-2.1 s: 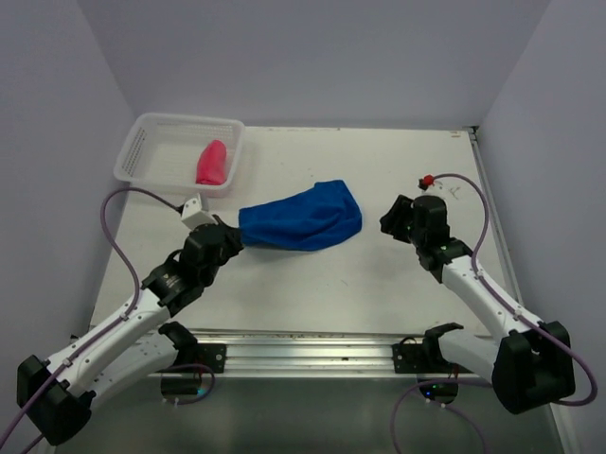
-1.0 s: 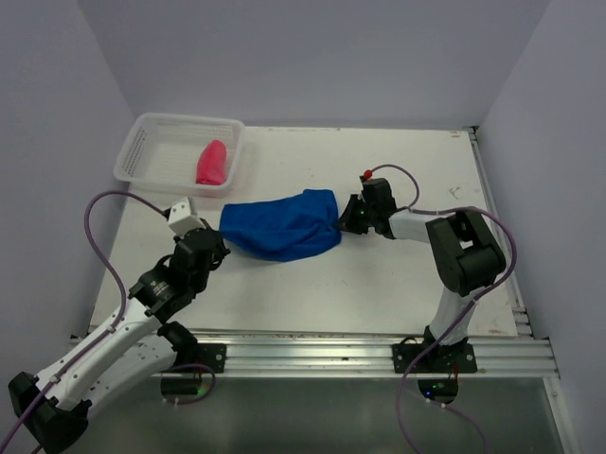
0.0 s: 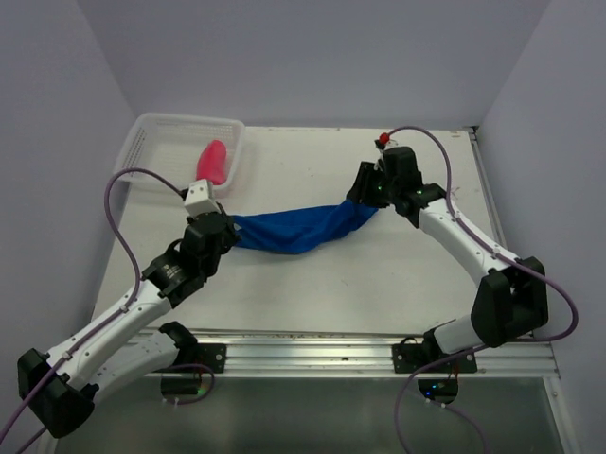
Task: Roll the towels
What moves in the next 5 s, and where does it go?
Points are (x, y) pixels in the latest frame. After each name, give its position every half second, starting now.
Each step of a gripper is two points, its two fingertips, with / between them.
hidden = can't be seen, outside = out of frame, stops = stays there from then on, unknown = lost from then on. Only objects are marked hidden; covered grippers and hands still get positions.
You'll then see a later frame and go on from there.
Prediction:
robot's left gripper: (230, 217)/(230, 217) (226, 236)/(226, 236) (226, 239)/(226, 239) (227, 240)/(227, 240) (229, 240)/(229, 240) (230, 242)/(230, 242) stops
robot's right gripper: (349, 195)/(360, 197) (368, 214)/(372, 216) (361, 221)/(370, 226) (358, 221)/(367, 227) (359, 219)/(366, 223) (360, 213)/(366, 217) (358, 211)/(365, 216) (357, 213)/(366, 219) (357, 217)/(367, 223) (361, 220)/(363, 221) (365, 217)/(365, 217)

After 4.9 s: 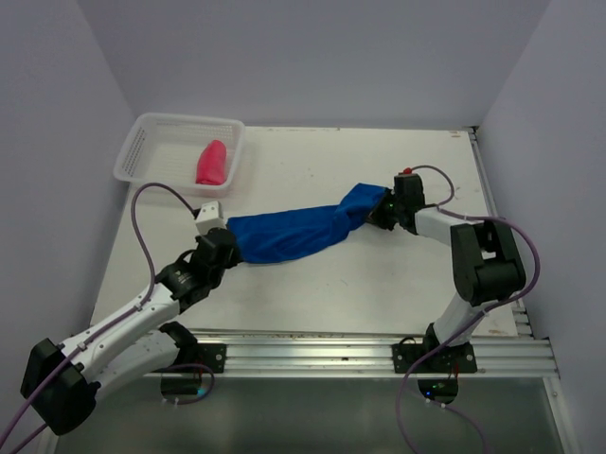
blue towel: (304, 228) (305, 227) (307, 225) (307, 225) (307, 226) (307, 226) (307, 226) (310, 225) (315, 208) (318, 198) (322, 208)
robot's left gripper: (234, 244)/(234, 244) (232, 242)/(232, 242) (230, 200)/(230, 200) (232, 230)/(232, 230) (231, 232)/(231, 232) (231, 236)/(231, 236) (232, 237)/(232, 237) (228, 222)/(228, 222) (227, 181)/(227, 181) (221, 131)/(221, 131) (220, 208)/(220, 208)
robot's right gripper: (364, 218)/(364, 218) (376, 207)/(376, 207) (396, 191)/(398, 193) (374, 230)/(381, 236) (374, 226)/(383, 232) (372, 223)/(378, 226) (375, 224)/(375, 224) (390, 208)/(390, 208) (421, 178)/(421, 178) (438, 115)/(438, 115) (436, 196)/(436, 196)

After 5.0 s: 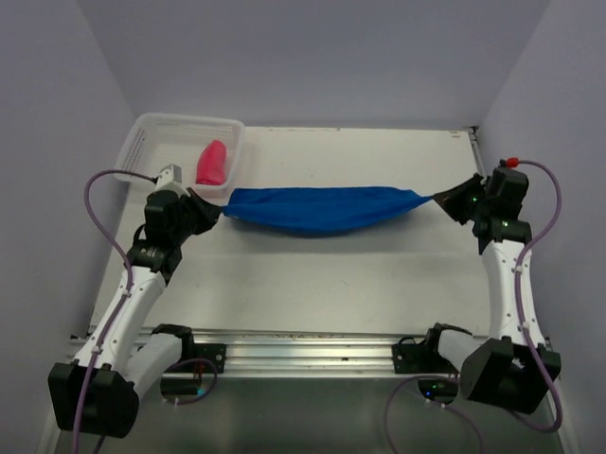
blue towel: (322, 208) (326, 230) (329, 237) (330, 233) (330, 229) stops
robot's left gripper: (220, 208)/(220, 208) (225, 246)/(225, 246) (229, 246)/(229, 246) (232, 223)/(232, 223) (233, 206)/(233, 206) (232, 197)/(232, 197) (234, 197)/(234, 197) (235, 197)/(235, 197) (233, 199)/(238, 196) (228, 197)/(242, 190) (214, 189)/(236, 180)
robot's right gripper: (436, 196)/(436, 196) (429, 249)/(429, 249) (433, 259)/(433, 259) (441, 231)/(441, 232) (434, 224)/(434, 224) (438, 214)/(438, 214) (437, 211)/(437, 211) (432, 213)/(432, 213) (430, 204)/(436, 212) (431, 204)/(440, 213) (427, 225)/(439, 233)

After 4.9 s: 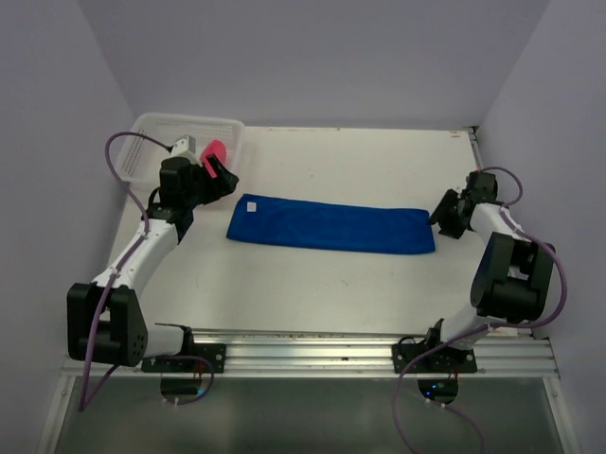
blue towel: (330, 226) (330, 226) (332, 226) (337, 226) (329, 224) (318, 223) (312, 224) (306, 224) stops
robot's left gripper: (215, 186)/(236, 178) (207, 192)/(235, 184) (207, 192)/(235, 184) (213, 192)/(240, 186) stops
robot's right gripper: (428, 223)/(440, 231) (423, 234)/(433, 241) (430, 238)/(431, 238) (449, 213)/(450, 214) (372, 185)/(372, 185) (296, 201)/(296, 201) (290, 203)/(291, 203) (278, 199)/(278, 199) (270, 200)/(270, 200) (257, 211)/(269, 212) (301, 204)/(313, 206)

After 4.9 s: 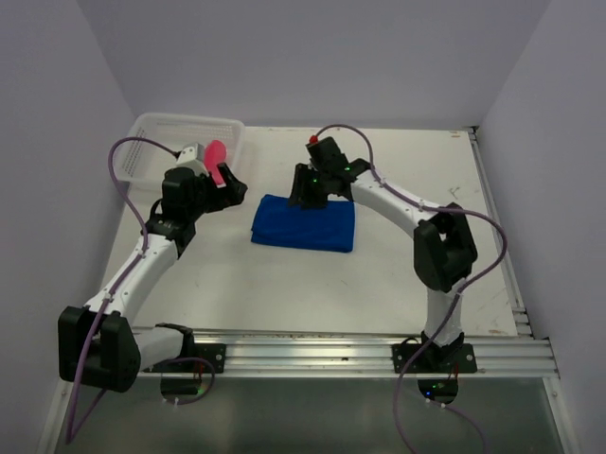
blue towel: (304, 224) (304, 224) (304, 224) (304, 225) (302, 227) (300, 231) (300, 236) stops
robot's left gripper: (217, 193)/(245, 187) (233, 201)/(259, 197) (240, 226)/(261, 224) (239, 233)/(258, 230) (243, 234)/(256, 232) (241, 252)/(253, 249) (239, 269)/(251, 266) (236, 221)/(266, 215) (272, 197)/(299, 194) (317, 202)/(343, 201) (334, 215)/(355, 213)
robot's right gripper: (289, 205)/(301, 207) (349, 229)/(359, 232) (355, 229)/(364, 233) (348, 234)/(357, 239) (346, 238)/(354, 242) (343, 245)/(350, 248) (347, 251)/(349, 252) (344, 249)/(354, 253) (348, 251)/(356, 255) (350, 253)/(351, 253) (349, 251)/(350, 251)

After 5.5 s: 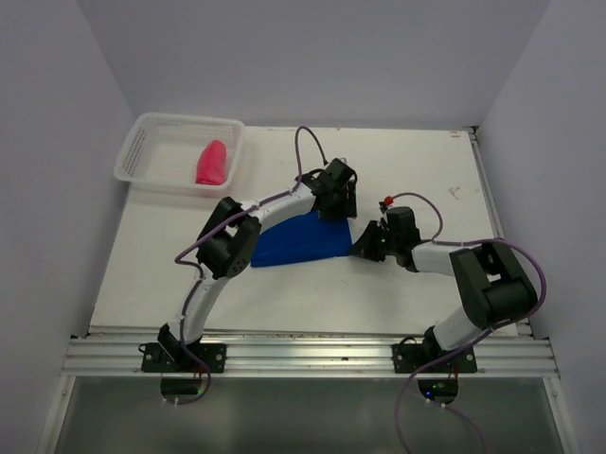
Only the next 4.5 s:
robot's left gripper: (336, 218)/(355, 216) (335, 217)/(349, 216) (334, 217)/(346, 217) (336, 218)/(338, 218) (346, 220)/(348, 220) (350, 215)/(352, 215) (352, 211)/(354, 211) (349, 213)/(351, 213) (345, 213)/(347, 213) (343, 213)/(345, 213)
robot's right gripper: (349, 251)/(350, 251) (349, 251)/(350, 251) (349, 251)/(349, 251) (350, 249)/(350, 249) (352, 254)/(353, 254) (363, 249)/(364, 249) (361, 242)/(362, 242) (358, 243)/(359, 243) (349, 247)/(350, 246) (343, 248)/(344, 248)

